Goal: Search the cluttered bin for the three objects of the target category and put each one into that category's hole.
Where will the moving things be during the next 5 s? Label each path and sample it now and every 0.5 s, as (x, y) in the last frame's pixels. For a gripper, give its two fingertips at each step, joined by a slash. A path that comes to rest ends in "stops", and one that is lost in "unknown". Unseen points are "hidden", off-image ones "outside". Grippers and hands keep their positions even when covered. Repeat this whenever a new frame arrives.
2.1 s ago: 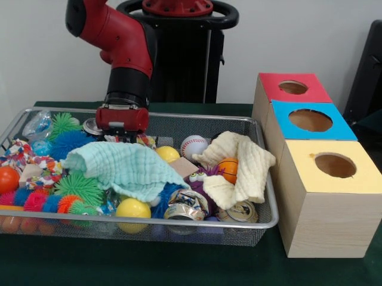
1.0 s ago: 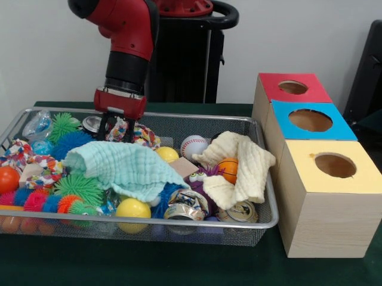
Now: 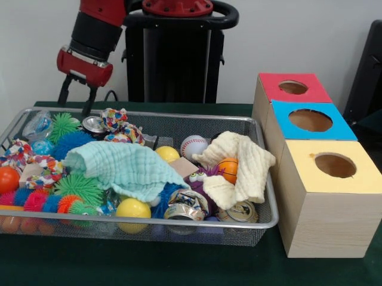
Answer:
light blue cloth: (125, 169) (125, 169) (125, 169) (127, 171) (128, 170) (127, 174) (126, 183) stops
multicolored patterned fabric toy: (122, 130) (123, 132) (126, 135) (130, 147) (130, 148) (132, 144) (132, 143) stops
crushed black can: hidden hidden hidden hidden hidden (97, 164) (102, 166) (108, 166) stops
blue spiky ball: (74, 149) (74, 149) (74, 149) (70, 148) (65, 149) (73, 151) (80, 154) stops
gripper: (79, 112)/(61, 104) (98, 123)/(79, 116) (128, 151)/(109, 145) (139, 173)/(122, 167) (127, 174)/(110, 168) (121, 166)/(103, 160) (121, 163)/(102, 157) (122, 156)/(101, 151) (120, 155)/(99, 150) (112, 156)/(92, 152) (121, 166)/(103, 162)

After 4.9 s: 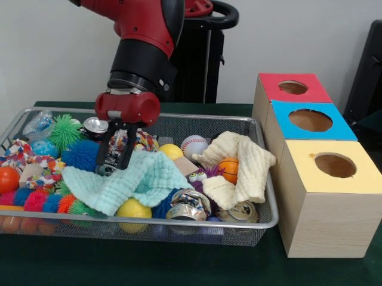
light blue cloth: (125, 182) (125, 182) (125, 182) (125, 182) (125, 178) (121, 179) (115, 173) (111, 154) (101, 129) (93, 120) (83, 123)
multicolored patterned fabric toy: (133, 141) (133, 141) (133, 141) (132, 141) (130, 138) (128, 138) (125, 138) (126, 136) (130, 135) stops
crushed black can: (109, 166) (109, 166) (109, 166) (109, 166) (110, 166) (107, 166) (101, 160) (89, 145) (85, 140) (81, 139) (76, 140)
blue spiky ball: (82, 156) (82, 156) (82, 156) (82, 156) (82, 156) (81, 156) (76, 155) (69, 155) (71, 157) (73, 158) (76, 160)
yellow ball: (170, 156) (170, 156) (170, 156) (170, 157) (172, 152) (172, 149) (177, 151) stops
white baseball: (195, 148) (195, 148) (195, 148) (195, 148) (197, 145) (197, 144) (201, 144) stops
gripper: (115, 165)/(97, 161) (152, 168)/(134, 165) (168, 173)/(150, 171) (169, 181)/(153, 178) (167, 191)/(153, 186) (155, 199)/(141, 193) (140, 191)/(126, 182) (119, 153)/(105, 141) (94, 128)/(81, 114) (84, 121)/(71, 107) (74, 113)/(61, 99)

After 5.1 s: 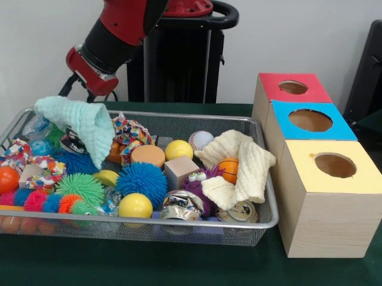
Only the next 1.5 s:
light blue cloth: (81, 124) (72, 129) (69, 132) (69, 132)
gripper: (74, 113)/(61, 99) (57, 98)/(44, 83) (34, 77)/(21, 60) (29, 71)/(17, 55)

